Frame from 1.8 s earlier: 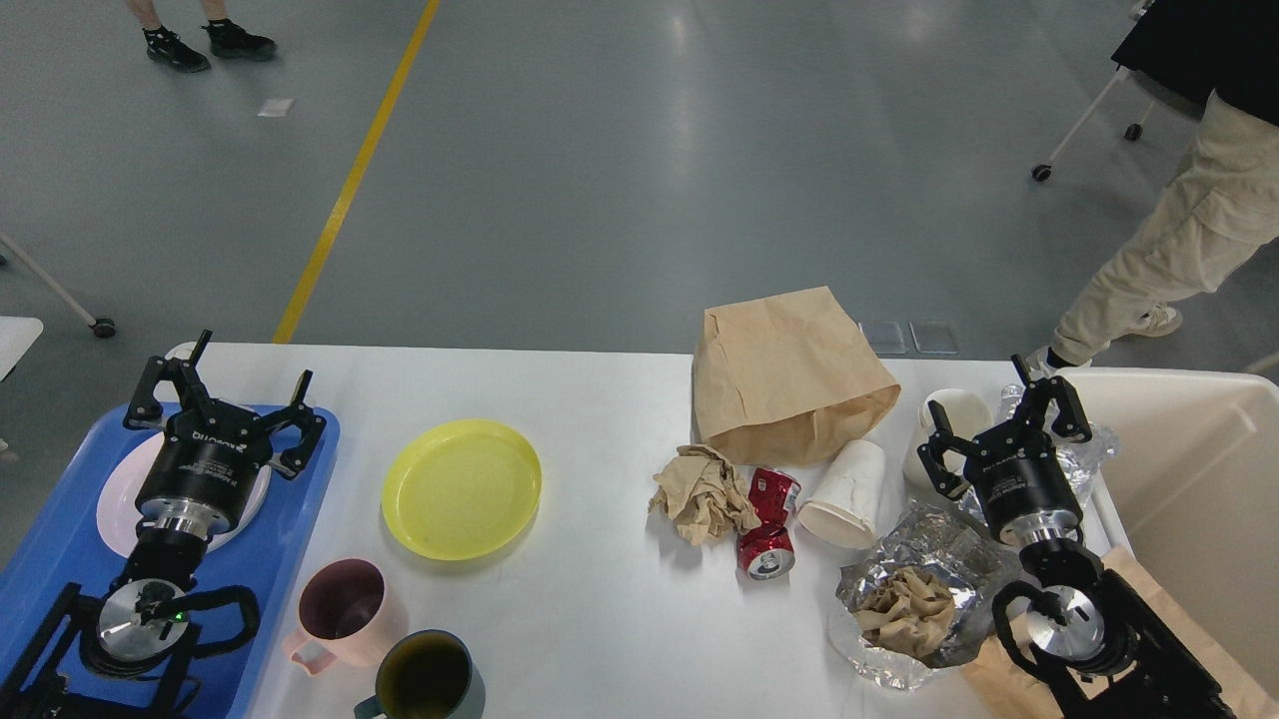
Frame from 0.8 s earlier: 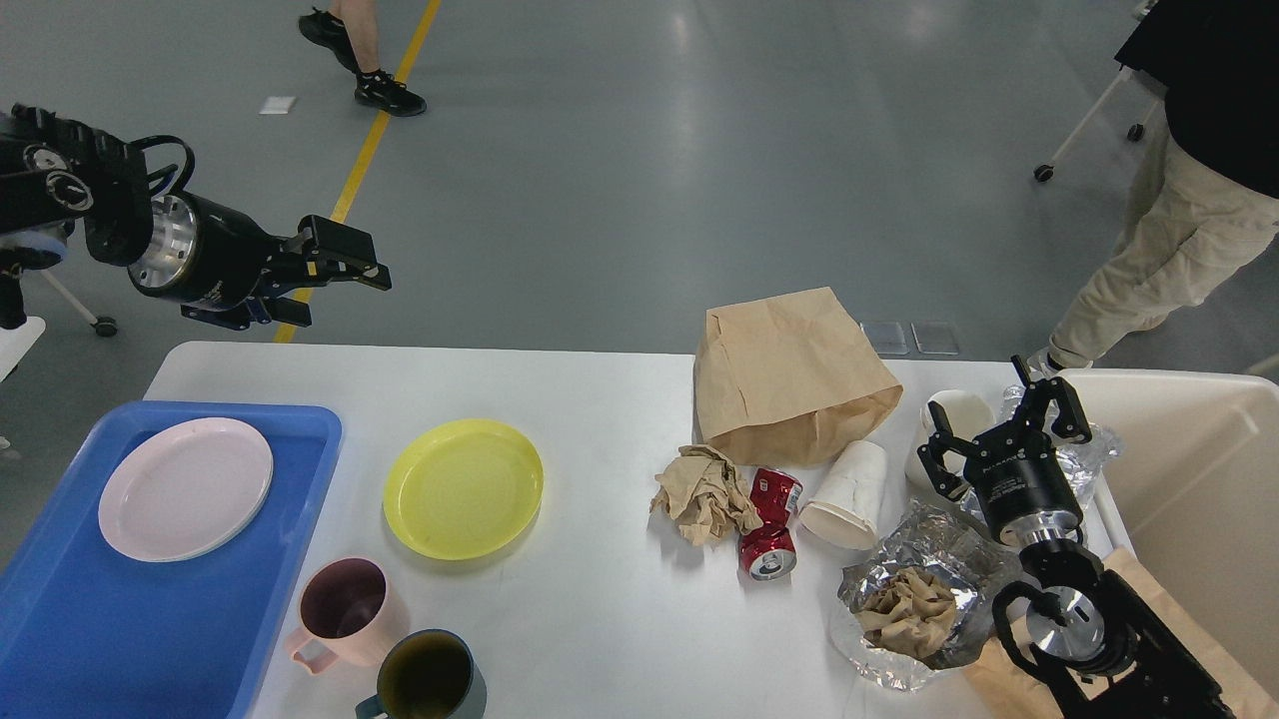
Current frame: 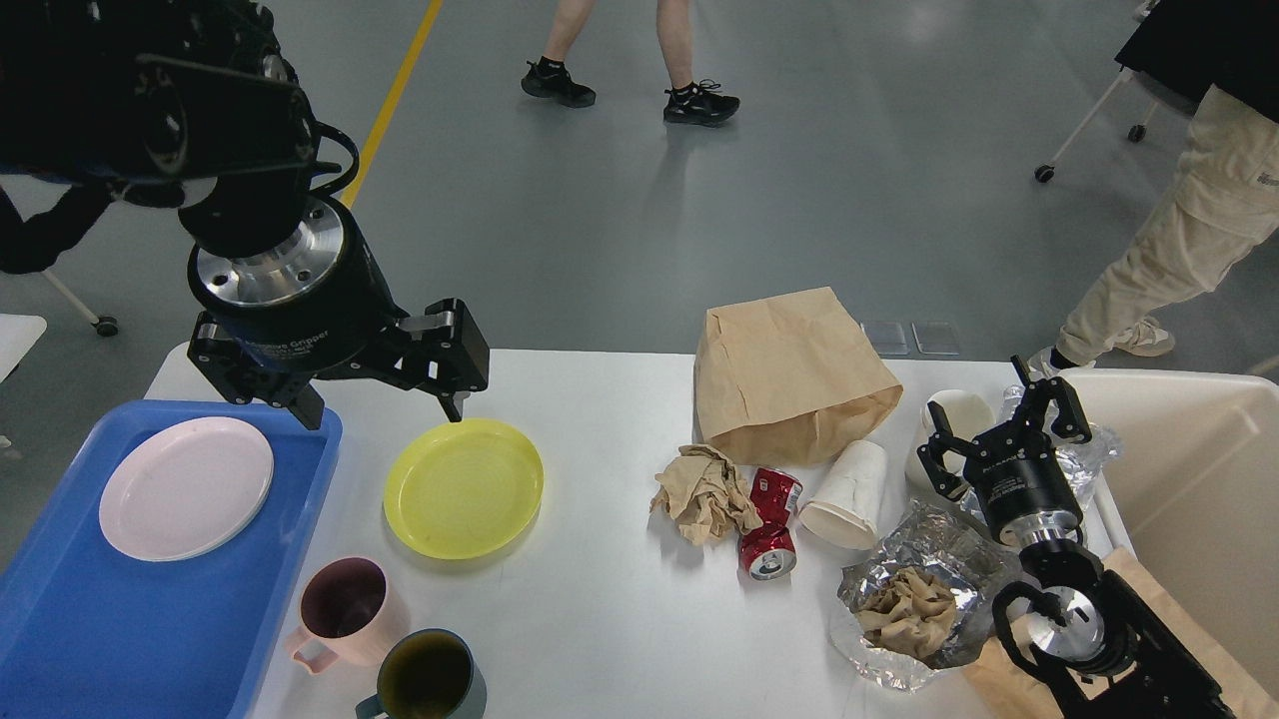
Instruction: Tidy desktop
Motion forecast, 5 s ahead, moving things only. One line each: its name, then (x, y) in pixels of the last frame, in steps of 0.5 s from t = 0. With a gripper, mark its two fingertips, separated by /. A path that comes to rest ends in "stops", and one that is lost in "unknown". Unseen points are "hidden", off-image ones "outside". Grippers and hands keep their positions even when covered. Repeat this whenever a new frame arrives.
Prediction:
pink mug: (348, 615) (348, 615) (348, 615) (348, 615) (348, 615) (349, 612) (350, 609) (286, 562) (198, 498) (82, 529) (4, 596)
robot's left gripper: (452, 410)/(324, 416) (436, 421)/(310, 442) (375, 529)/(271, 558) (358, 587)/(267, 616) (366, 606)/(287, 625) (345, 618)/(326, 622) (322, 621)/(322, 621) (283, 582)/(283, 582) (200, 485)/(200, 485) outside outside

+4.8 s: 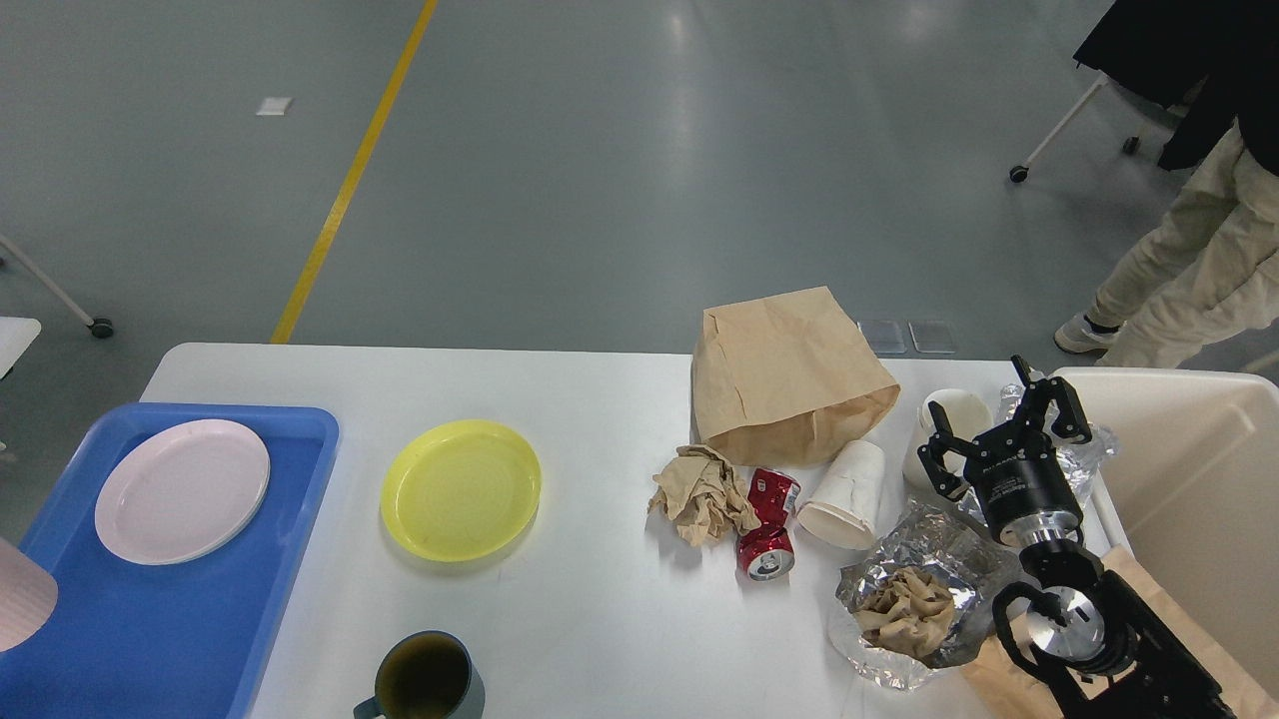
pink mug: (0, 589) (13, 609) (28, 631) (46, 629) stops
robot's left gripper: outside outside outside (43, 629)/outside (37, 603)/outside (44, 563)/outside (201, 472)/(85, 497) (403, 422)/(278, 430) (460, 406)/(335, 424) (462, 497)/(351, 513) (421, 654)/(331, 658)

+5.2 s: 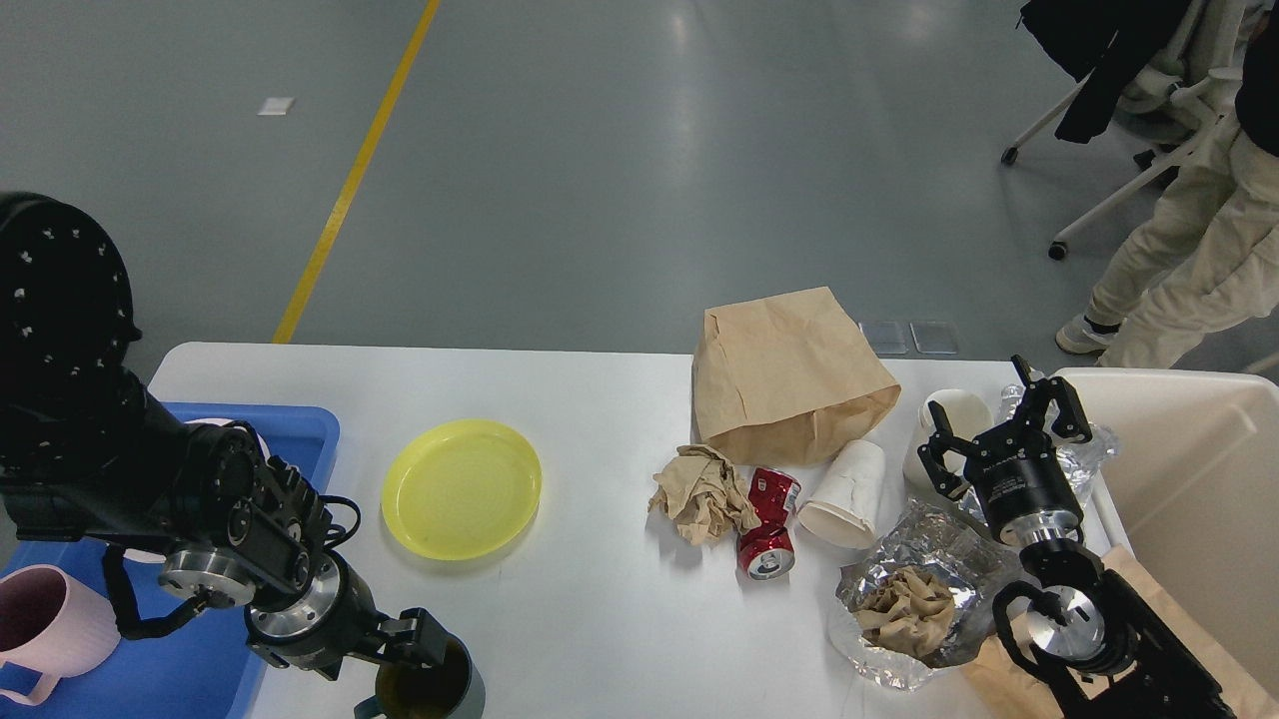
dark teal mug: (428, 681) (428, 681) (429, 678) (417, 664) (384, 587) (313, 510) (142, 552) (142, 610) (166, 623) (174, 623) (182, 623)
robot's left gripper: (429, 670)/(343, 671) (449, 673)/(389, 673) (409, 682)/(408, 682) (397, 678)/(397, 678) (334, 574)/(334, 574) (291, 494)/(291, 494) (100, 572)/(100, 572) (110, 632)/(110, 632) (140, 639)/(130, 642) (186, 608)/(96, 644) (185, 625)/(93, 662)

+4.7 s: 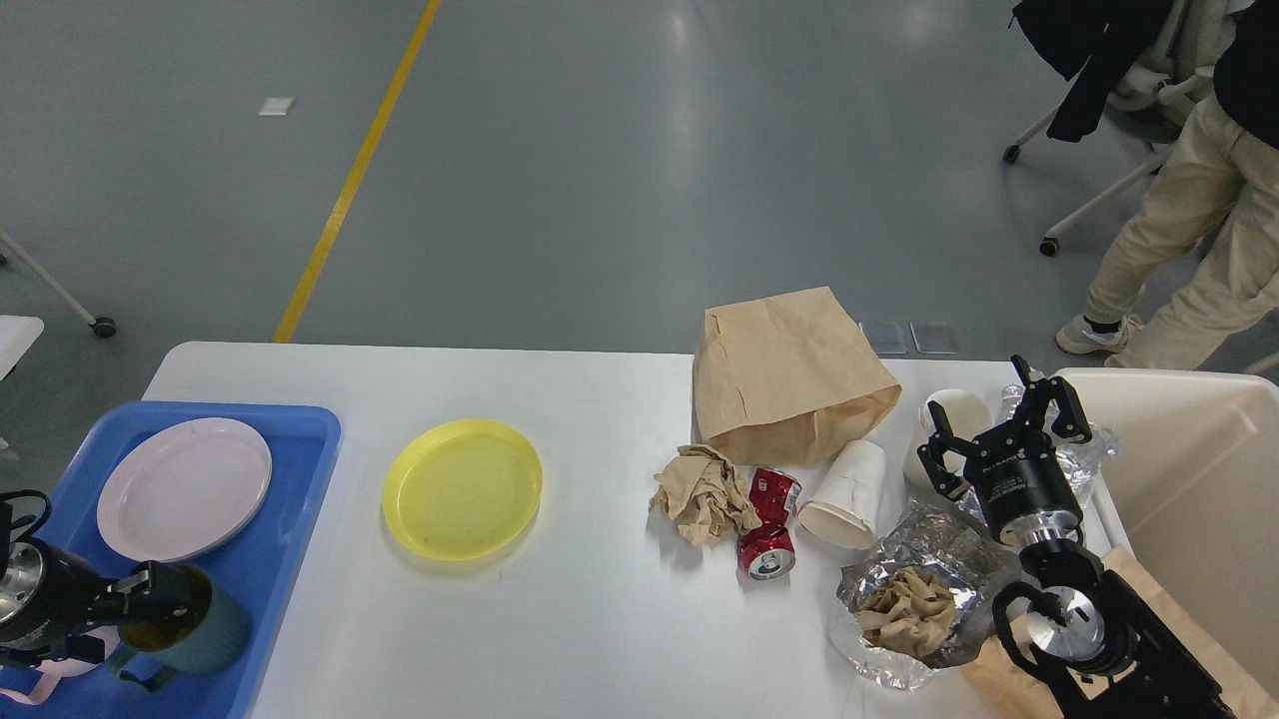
yellow plate: (462, 489) (462, 489) (462, 489) (462, 489) (462, 489) (462, 489) (462, 489) (462, 489) (466, 489) (464, 459) (412, 399)
robot's left gripper: (189, 617)/(99, 653) (163, 584)/(62, 618) (348, 387)/(238, 400) (414, 392)/(303, 406) (401, 476)/(323, 516) (417, 508)/(363, 570) (441, 511)/(397, 560) (430, 538)/(415, 555) (415, 550)/(415, 550) (405, 516)/(405, 516) (347, 445)/(347, 445)

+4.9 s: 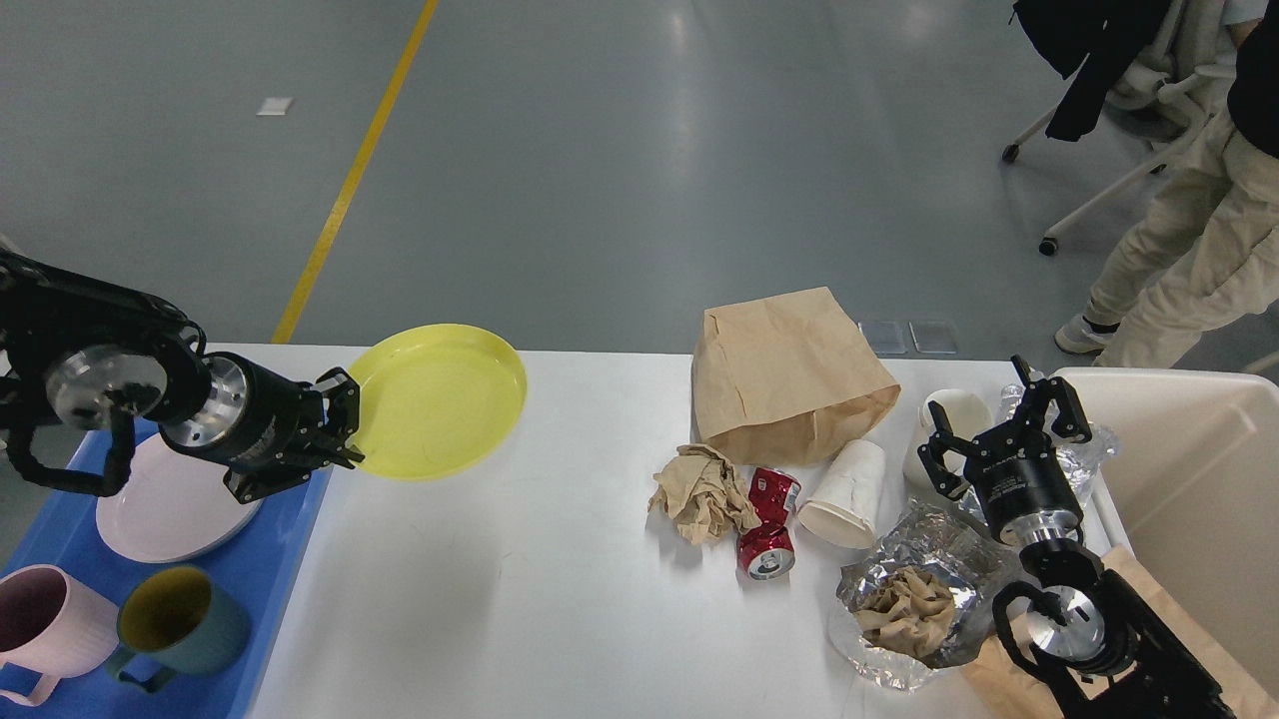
yellow plate: (434, 401) (339, 390) (165, 409) (169, 433) (176, 458) (183, 470) (189, 477) stops
robot's left gripper: (354, 457)/(354, 457) (252, 454)/(252, 454) (78, 484)/(78, 484) (79, 502)/(79, 502) (102, 529)/(102, 529) (139, 500)/(85, 555) (166, 431)/(115, 500) (244, 206)/(300, 276) (263, 285)/(351, 323) (258, 361)/(346, 388) (272, 345)/(360, 372)

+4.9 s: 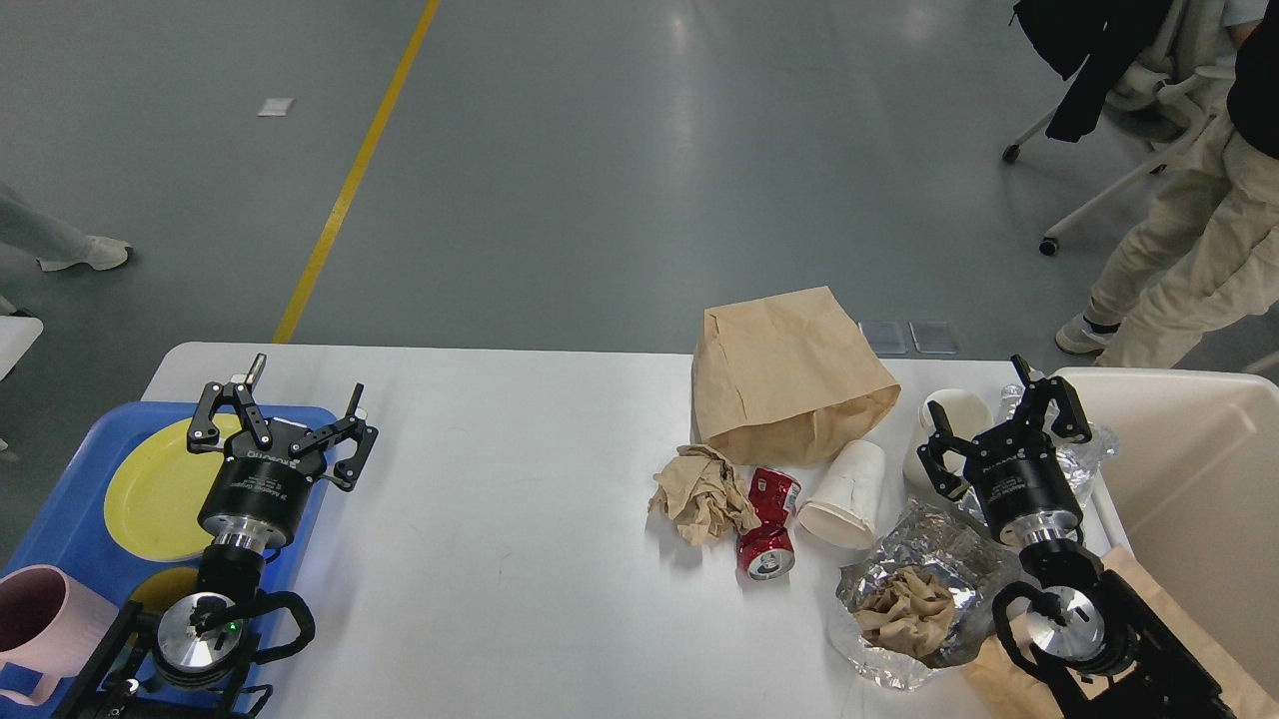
robot's left gripper: (274, 353)/(361, 380) (257, 355)/(346, 383) (232, 357)/(322, 384) stops
robot's right gripper: (1009, 349)/(933, 392) (1009, 349)/(933, 392) (1009, 350)/(933, 393) (1009, 349)/(933, 392) (1009, 349)/(933, 392) (1014, 326)/(938, 370) (1013, 329)/(940, 377) (1017, 321)/(947, 373) (1020, 280)/(970, 346) (1006, 341)/(1068, 384) (1063, 441)/(1163, 444)

